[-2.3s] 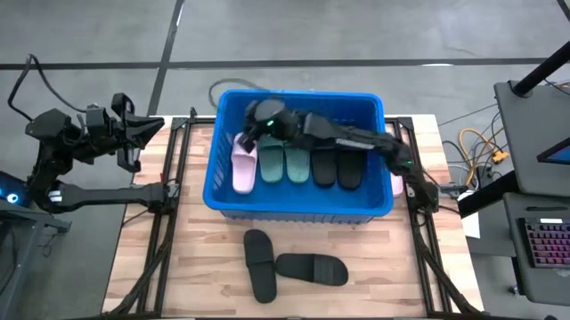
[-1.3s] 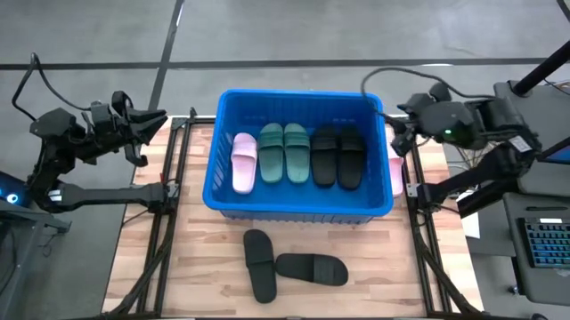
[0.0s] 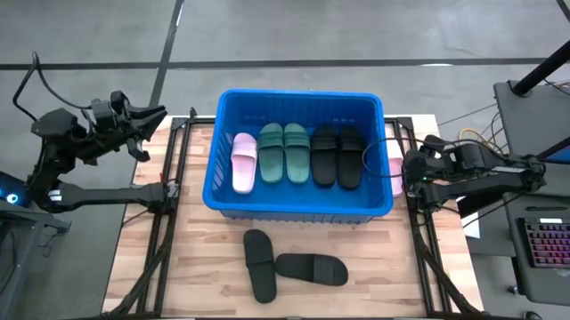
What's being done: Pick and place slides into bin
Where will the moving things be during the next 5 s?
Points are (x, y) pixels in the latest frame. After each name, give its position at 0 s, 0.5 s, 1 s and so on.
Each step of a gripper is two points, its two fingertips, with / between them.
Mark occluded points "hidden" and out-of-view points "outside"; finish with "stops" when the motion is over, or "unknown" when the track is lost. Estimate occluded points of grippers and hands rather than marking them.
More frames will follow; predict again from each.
blue plastic bin: (298, 155) (298, 155) (298, 155) (297, 154) (290, 154) (282, 153) stops
robot's left gripper: (183, 110)/(185, 113) (183, 110)/(184, 113) (181, 110)/(183, 113) (176, 112)/(177, 115) (172, 111)/(173, 114) stops
robot's right gripper: (404, 170)/(410, 158) (394, 164)/(402, 153) (396, 146)/(398, 146) (388, 150)/(388, 150) (373, 145)/(373, 145) (378, 135)/(379, 134) (394, 157)/(398, 147) (393, 167)/(395, 157) (388, 161)/(390, 152) (385, 157)/(385, 149) (387, 153)/(387, 153)

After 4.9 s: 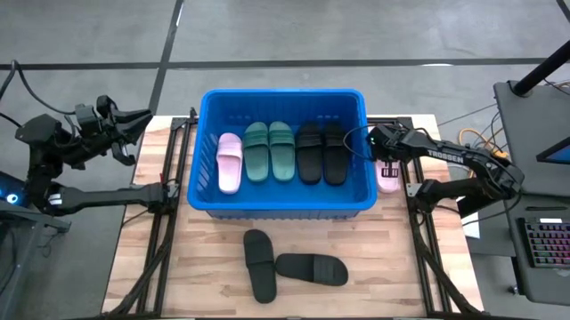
pink slide: (386, 162) (392, 157) (397, 146) (393, 131) (364, 127) (312, 130) (261, 132) (259, 133) (256, 135) (257, 134) (261, 133)
robot's left gripper: (169, 112)/(170, 116) (169, 112)/(170, 115) (169, 112)/(170, 115) (168, 112)/(170, 115) (169, 112)/(170, 115) (169, 112)/(170, 115) (164, 111)/(165, 115) (162, 114)/(163, 117) (207, 116)/(213, 130) (233, 119)/(239, 134) (250, 121)/(255, 135)
robot's right gripper: (387, 153)/(387, 153) (393, 149)/(393, 149) (402, 139)/(402, 139) (404, 117)/(404, 117) (372, 110)/(372, 110) (319, 110)/(320, 110) (270, 113)/(270, 113) (256, 120)/(256, 120) (257, 118)/(257, 118) (262, 117)/(262, 117) (265, 116)/(265, 116)

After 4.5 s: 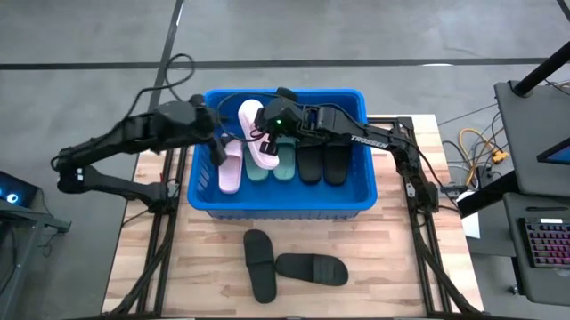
pink slide: (257, 134) (261, 133) (261, 131) (262, 129) (261, 129) (257, 127) (252, 125) (245, 127) (245, 122) (247, 115) (248, 109)
robot's left gripper: (233, 119)/(239, 134) (250, 121)/(255, 135) (252, 116)/(258, 130) (251, 111)/(258, 125) (251, 108)/(257, 122) (245, 107)/(251, 121) (244, 101)/(250, 115) (253, 109)/(253, 109) (251, 107)/(251, 107) (238, 97)/(238, 97) (245, 86)/(245, 86)
robot's right gripper: (262, 117)/(262, 117) (265, 116)/(265, 116) (265, 113)/(265, 113) (268, 112)/(268, 112) (266, 115)/(266, 115) (262, 122)/(262, 122) (258, 122)/(258, 122) (257, 127)/(257, 127) (260, 125)/(260, 123) (272, 113)/(277, 101) (273, 113)/(278, 102)

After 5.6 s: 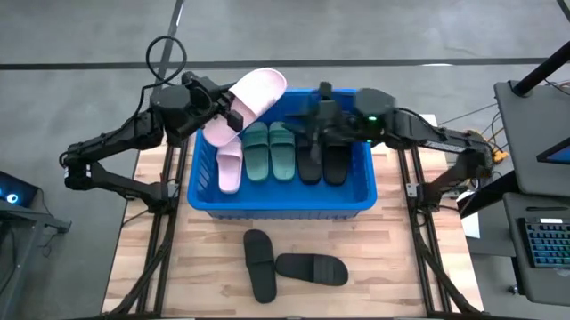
pink slide: (245, 106) (252, 108) (257, 108) (265, 108) (269, 108) (274, 104) (279, 110) (283, 113) (286, 114) (288, 115) (283, 112)
robot's left gripper: (238, 83)/(238, 83) (248, 87)/(248, 87) (253, 87)/(253, 87) (264, 87)/(264, 87) (267, 87)/(267, 87) (264, 85)/(269, 93) (263, 95)/(268, 112) (276, 99)/(278, 113) (289, 101)/(290, 113) (294, 105)/(294, 108) (286, 101)/(286, 101)
robot's right gripper: (283, 123)/(284, 115) (287, 122)/(291, 110) (288, 117)/(293, 103) (288, 117)/(293, 103) (290, 115)/(291, 112) (294, 111)/(294, 111) (302, 104)/(302, 104) (302, 113)/(302, 113) (304, 120)/(304, 120) (305, 126)/(305, 126) (305, 122)/(305, 119)

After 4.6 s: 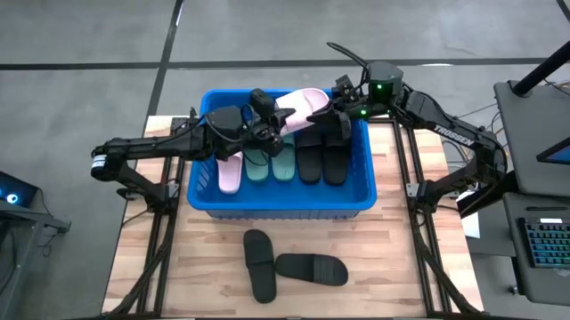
pink slide: (289, 115) (277, 110) (257, 113) (244, 132) (233, 141) (226, 144) (226, 146) stops
robot's left gripper: (293, 105)/(293, 106) (282, 100)/(282, 100) (254, 97)/(254, 97) (245, 119)/(245, 119) (234, 132)/(234, 132) (230, 130)/(230, 130) (227, 134)/(227, 134) (229, 138)/(230, 138) (225, 136)/(231, 147) (224, 135)/(232, 150) (240, 136)/(245, 149)
robot's right gripper: (305, 127)/(305, 127) (305, 120)/(305, 116) (311, 101)/(314, 93) (313, 106)/(316, 97) stops

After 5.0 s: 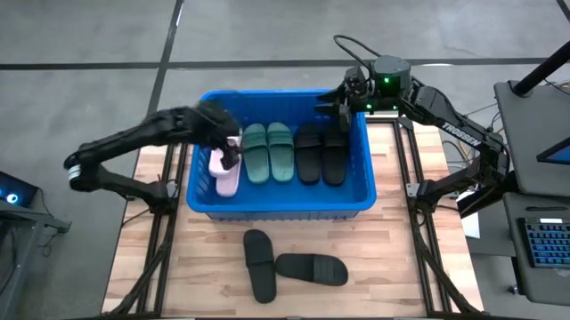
robot's left gripper: (240, 136)/(245, 149) (228, 140)/(225, 153) (215, 138)/(211, 152) (212, 138)/(209, 152) (212, 142)/(209, 156) (204, 142)/(200, 156) (192, 135)/(190, 150) (191, 134)/(189, 149) (193, 134)/(191, 148) (194, 133)/(193, 147) (196, 132)/(195, 145)
robot's right gripper: (314, 108)/(317, 99) (315, 141)/(314, 134) (318, 197)/(318, 189) (335, 222)/(344, 217) (336, 261)/(348, 258) (323, 266)/(335, 266) (326, 262)/(338, 262) (317, 272)/(328, 271) (324, 273)/(335, 271) (327, 271)/(337, 268) (314, 271)/(322, 270)

